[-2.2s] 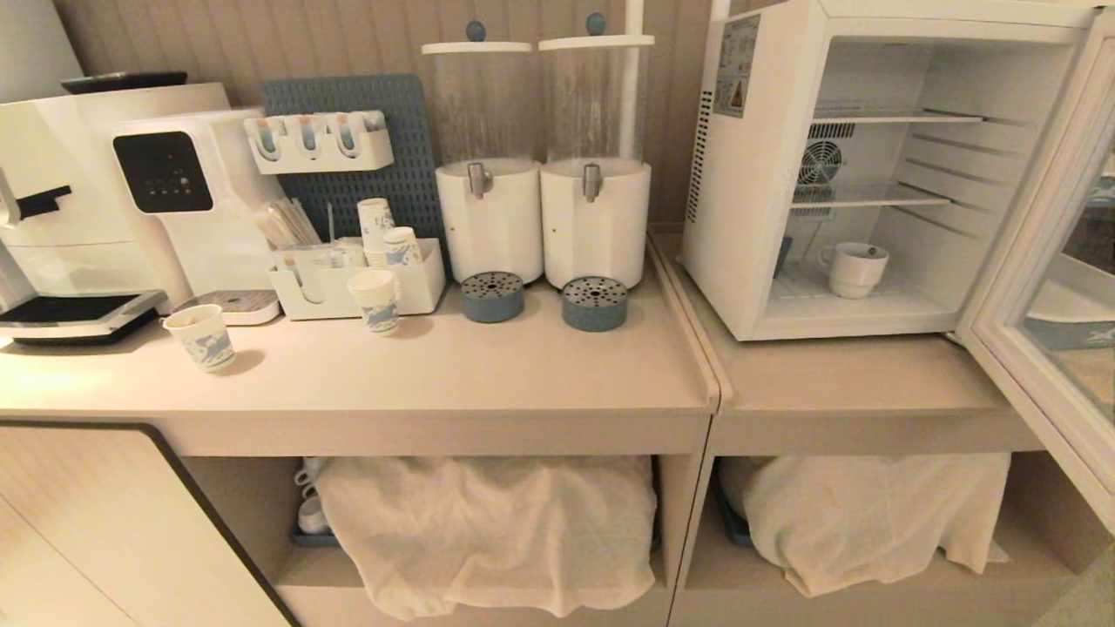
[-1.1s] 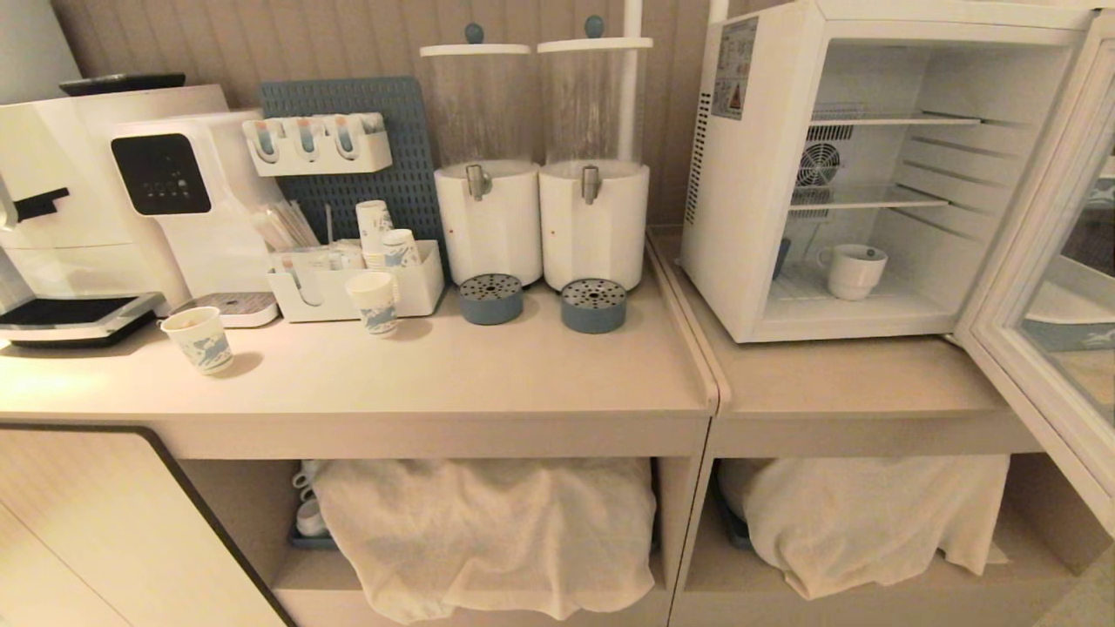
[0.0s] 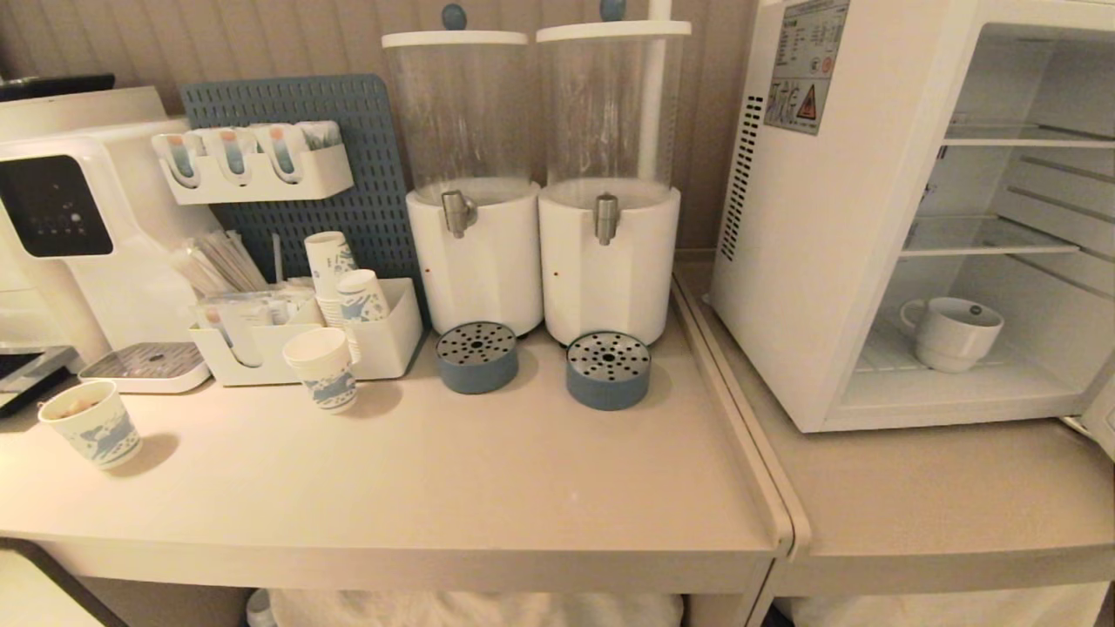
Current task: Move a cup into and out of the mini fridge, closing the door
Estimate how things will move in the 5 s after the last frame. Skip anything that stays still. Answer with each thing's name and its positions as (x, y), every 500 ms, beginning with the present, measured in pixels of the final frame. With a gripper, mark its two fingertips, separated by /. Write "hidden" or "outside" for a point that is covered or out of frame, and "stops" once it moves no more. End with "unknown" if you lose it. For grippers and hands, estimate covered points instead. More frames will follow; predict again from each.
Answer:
robot's right gripper: outside outside outside (1007, 269)/(1009, 269) (905, 300)/(951, 305) (884, 315)/(962, 323) (888, 328)/(973, 337) (888, 321)/(979, 331) (857, 289)/(944, 294) (856, 290)/(943, 296) (860, 277)/(952, 281)

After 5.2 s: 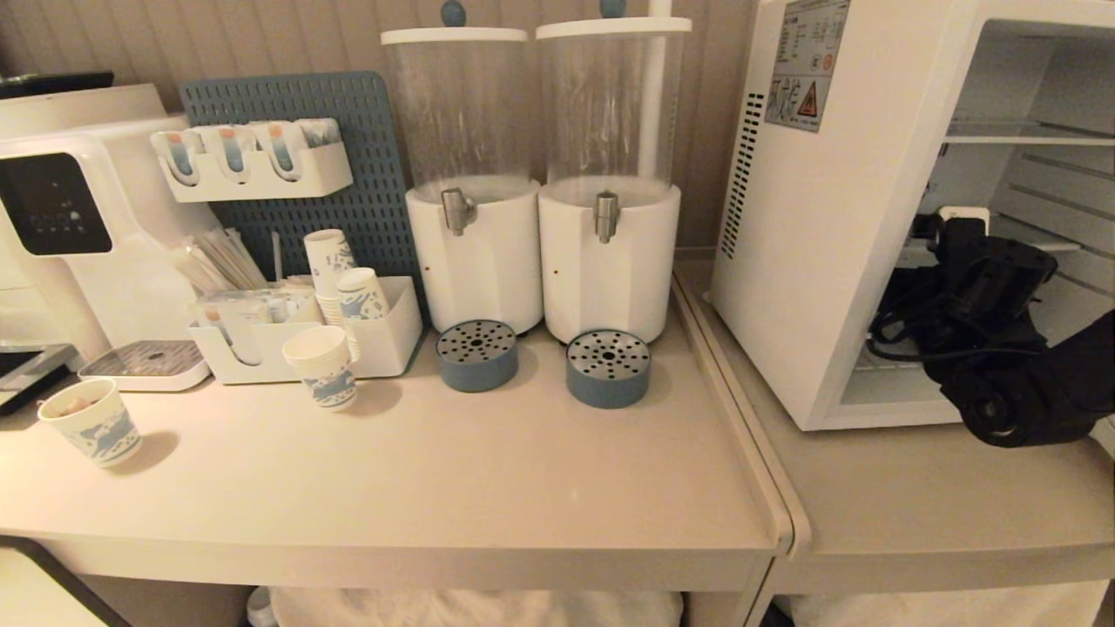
robot's right gripper: (860, 270)/(953, 274) (877, 288)/(977, 295) (925, 319)/(1041, 334) (939, 337)/(1055, 361) (935, 342)/(1044, 365) (923, 338)/(1024, 359) (913, 324)/(1010, 341) (906, 324)/(999, 340) (901, 322)/(992, 337) (909, 321)/(980, 332) (911, 326)/(982, 337)

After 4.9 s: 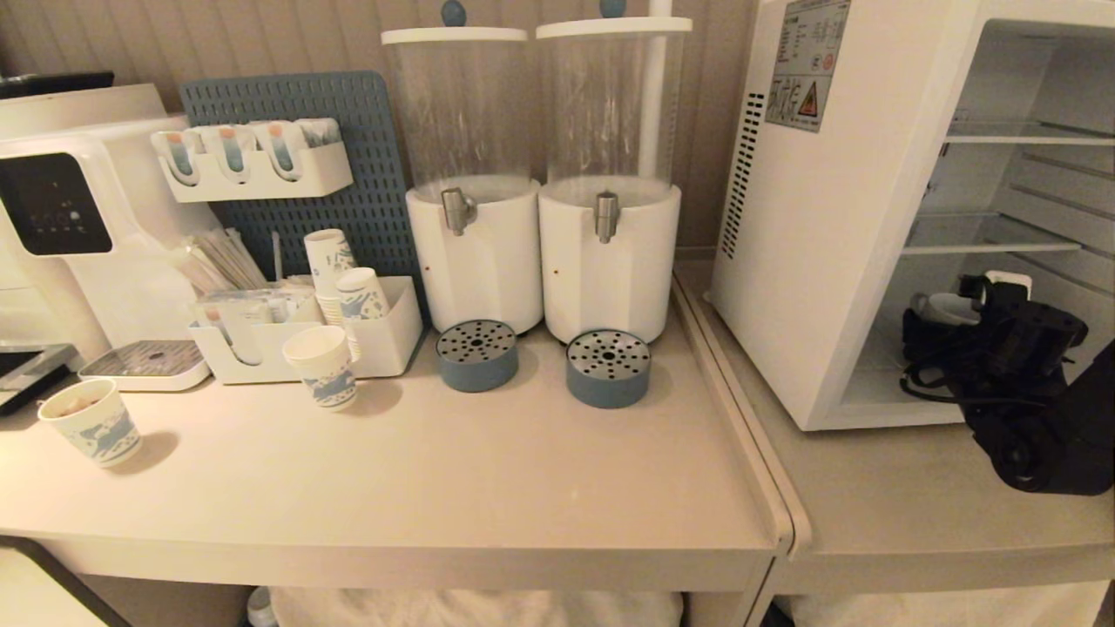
white ceramic cup: (953, 329) (974, 331) (1033, 323) hidden hidden hidden hidden hidden hidden hidden hidden
robot's right gripper: (910, 325)/(981, 336) (917, 329)/(991, 339) (961, 324)/(1048, 334) (1070, 325)/outside outside outside outside outside outside stops

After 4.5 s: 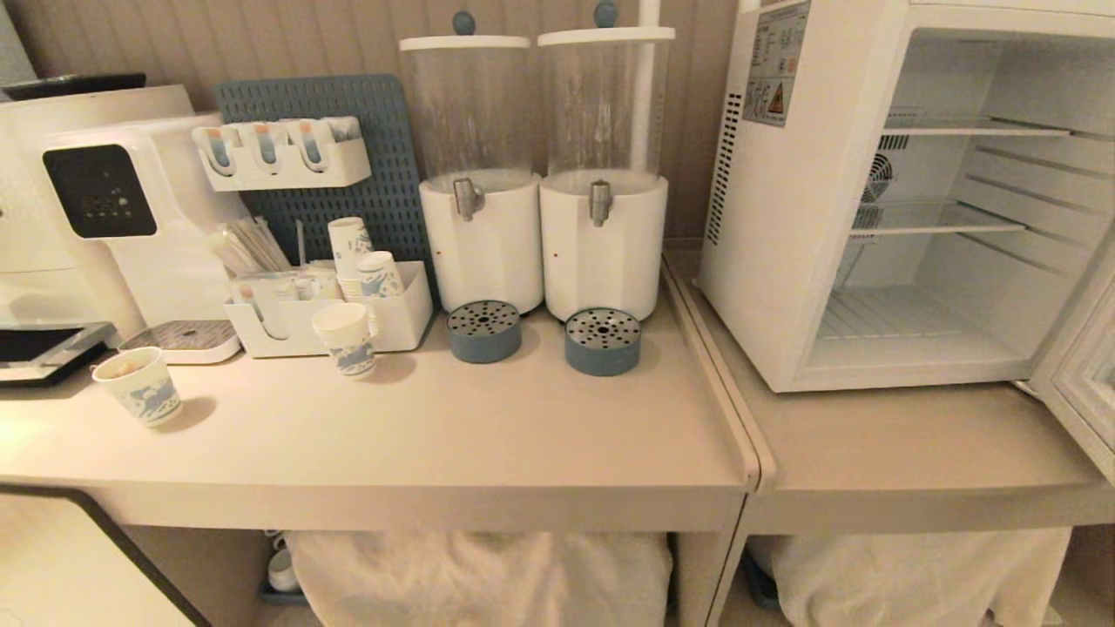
white ceramic cup: hidden hidden hidden hidden hidden hidden hidden hidden (1037, 371) (932, 338) (810, 322)
robot's right gripper: outside outside outside outside outside outside outside outside (1012, 402)/(1069, 396) (852, 344)/(890, 325) (759, 309)/(814, 300)

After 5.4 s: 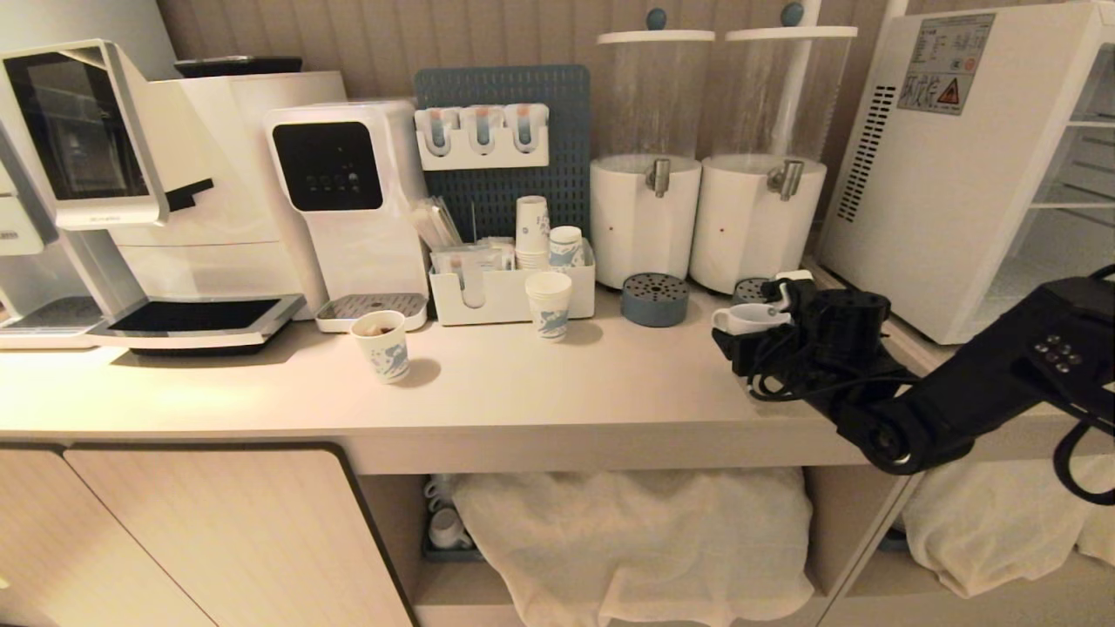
white ceramic cup: (751, 338) (731, 348) (729, 347) (734, 352) (737, 348) (741, 345) stops
robot's right gripper: (723, 339)/(776, 332) (702, 357)/(751, 348) (702, 368)/(749, 359) (702, 393)/(742, 383) (720, 410)/(753, 397) (724, 396)/(759, 388) (725, 393)/(762, 385) (727, 396)/(765, 389) (725, 400)/(765, 392) (722, 399)/(765, 390) (722, 390)/(765, 382)

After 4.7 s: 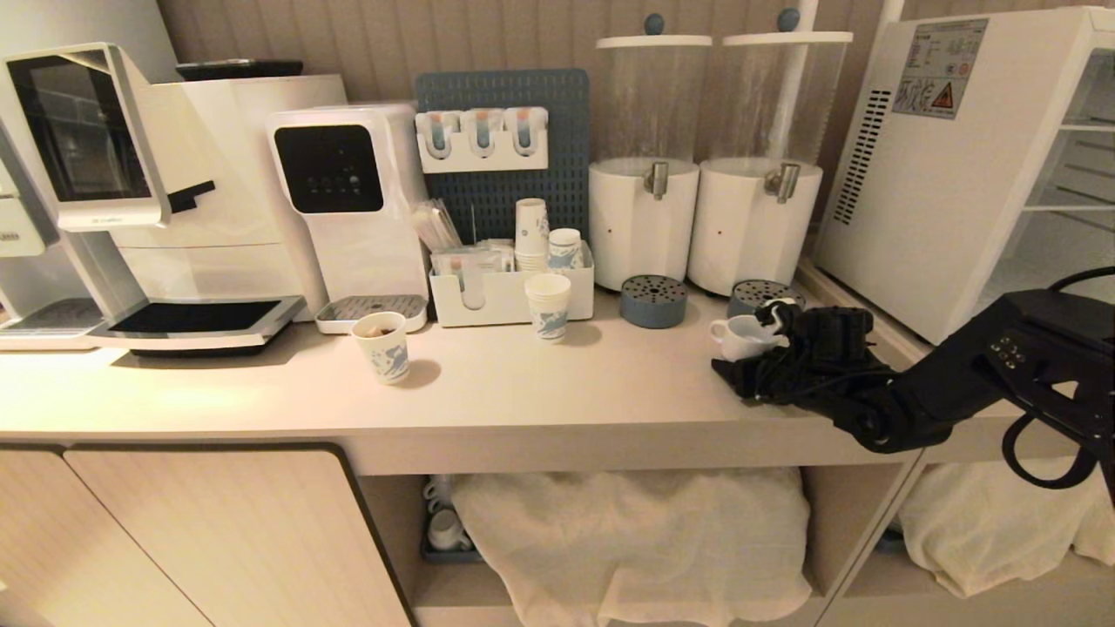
robot's right gripper: (721, 395)/(764, 386) (723, 392)/(767, 384) (729, 393)/(775, 385) (737, 393)/(788, 384) (749, 390)/(810, 378) (831, 382)/(843, 380) (1044, 392)/(1047, 392) outside outside outside outside

